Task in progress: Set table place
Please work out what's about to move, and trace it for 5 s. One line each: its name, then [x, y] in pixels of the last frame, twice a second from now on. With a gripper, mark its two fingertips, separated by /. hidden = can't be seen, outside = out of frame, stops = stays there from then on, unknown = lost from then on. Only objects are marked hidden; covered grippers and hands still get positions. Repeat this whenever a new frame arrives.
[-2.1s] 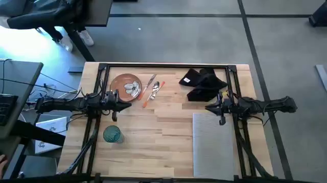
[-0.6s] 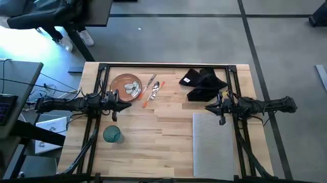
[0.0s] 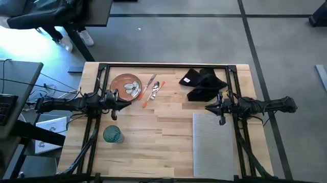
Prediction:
grey woven placemat: [213, 146] [213, 146] [213, 146] [213, 146] [209, 145] [198, 143] [189, 143] stops
left gripper: [132, 103]/[132, 103] [138, 99]/[138, 99] [176, 113]/[176, 113] [198, 130]/[198, 130] [198, 138]/[198, 138] [183, 140]/[183, 140] [174, 130]/[174, 129] [174, 116]/[173, 111] [174, 118]/[173, 109] [174, 118]/[173, 110] [174, 118]/[173, 112]

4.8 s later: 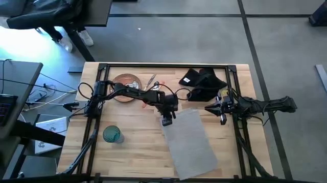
grey woven placemat: [190, 144] [190, 145] [190, 145] [190, 146] [192, 149] [195, 155] [194, 157] [191, 157] [188, 157] [187, 154] [189, 149]
left gripper: [174, 118]/[173, 111] [174, 117]/[173, 112] [174, 115]/[173, 113] [174, 114]/[173, 113] [174, 121]/[174, 120] [174, 127]/[174, 126] [170, 131]/[170, 130] [169, 131]/[169, 130] [169, 130]/[169, 129] [166, 131]/[166, 130] [162, 131]/[162, 130]
right gripper: [204, 108]/[204, 108] [204, 109]/[204, 109] [204, 109]/[204, 109] [204, 110]/[204, 110] [204, 110]/[204, 110] [205, 114]/[205, 114] [204, 116]/[204, 116] [199, 122]/[199, 122] [193, 128]/[193, 127] [192, 130]/[191, 128] [194, 128]/[193, 126]

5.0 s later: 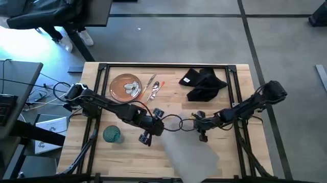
grey woven placemat: [189, 149] [190, 145] [190, 145] [190, 145] [189, 145] [185, 146] [179, 146] [174, 147] [172, 147] [170, 147] [173, 143]
left gripper: [162, 131]/[162, 130] [167, 123]/[167, 120] [180, 115]/[180, 110] [187, 117]/[187, 114] [175, 127]/[175, 126] [149, 143]/[149, 142] [138, 142]/[138, 141] [134, 143]/[134, 142] [138, 147]/[138, 145] [143, 150]/[143, 148] [146, 135]/[146, 134]
right gripper: [194, 128]/[193, 126] [197, 127]/[197, 125] [197, 127]/[197, 125] [197, 127]/[197, 125] [197, 126]/[197, 125] [198, 124]/[198, 123] [199, 123]/[199, 122] [198, 123]/[198, 122] [196, 125]/[196, 124] [193, 127]/[193, 126] [200, 129]/[200, 128]

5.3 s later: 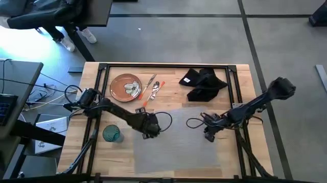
grey woven placemat: [176, 140] [171, 138] stops
black cloth napkin: [203, 84] [203, 84] [203, 84] [203, 84] [203, 84] [203, 84] [201, 85] [193, 91] [185, 99] [184, 103] [184, 103]
left gripper: [149, 127]/[149, 126] [144, 133]/[144, 132] [142, 135]/[142, 134] [143, 133]/[143, 132] [142, 130]/[142, 129] [142, 128]/[142, 127] [146, 128]/[146, 126] [161, 119]/[160, 115] [172, 109]/[171, 103] [172, 111]/[172, 106] [175, 111]/[175, 107]
right gripper: [204, 130]/[204, 129] [201, 130]/[201, 129] [201, 131]/[201, 130] [201, 122]/[201, 119] [199, 105]/[199, 99] [197, 90]/[197, 84] [196, 86]/[196, 84] [195, 83]/[195, 82] [195, 98]/[195, 93] [192, 117]/[193, 108] [192, 118]/[194, 110]

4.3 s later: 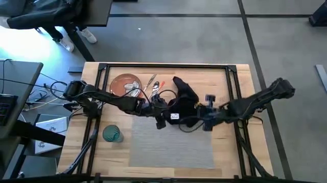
black cloth napkin: [184, 103] [184, 103] [184, 103] [184, 103] [176, 108] [167, 113] [167, 113] [167, 112] [172, 112] [176, 99] [180, 107]
left gripper: [171, 111]/[171, 105] [174, 111]/[174, 107] [177, 111]/[177, 108] [180, 111]/[180, 110] [167, 113]/[167, 111] [160, 112]/[160, 111] [160, 112]/[160, 111] [160, 111]/[160, 110] [160, 112]/[160, 111] [162, 97]/[162, 96] [165, 119]/[165, 118]
right gripper: [192, 116]/[193, 108] [192, 117]/[193, 109] [193, 118]/[194, 111] [193, 119]/[195, 112] [194, 119]/[196, 109] [191, 125]/[194, 113] [187, 131]/[191, 121] [186, 126]/[187, 123] [188, 115]/[189, 114] [205, 89]/[205, 88] [198, 116]/[198, 115]

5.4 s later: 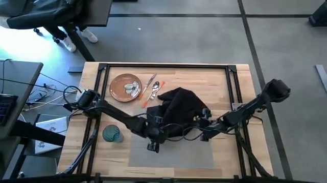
black cloth napkin: [178, 111] [178, 113] [178, 114] [178, 114] [175, 119] [172, 124] [170, 125] [170, 121] [171, 118] [173, 108] [174, 96]
left gripper: [168, 135]/[168, 134] [173, 143]/[173, 141] [174, 147]/[174, 143] [172, 148]/[173, 146] [157, 152]/[157, 151] [146, 156]/[146, 155] [140, 153]/[140, 152] [139, 137]/[139, 136] [137, 121]/[137, 120] [136, 106]/[136, 105] [136, 93]/[136, 92]
right gripper: [196, 125]/[196, 124] [196, 125]/[196, 124] [196, 125]/[196, 124] [196, 126]/[196, 125] [199, 128]/[199, 127] [199, 134]/[199, 133] [200, 134]/[200, 133] [203, 122]/[203, 121] [206, 111]/[206, 110] [212, 98]/[212, 97] [219, 84]/[219, 83]

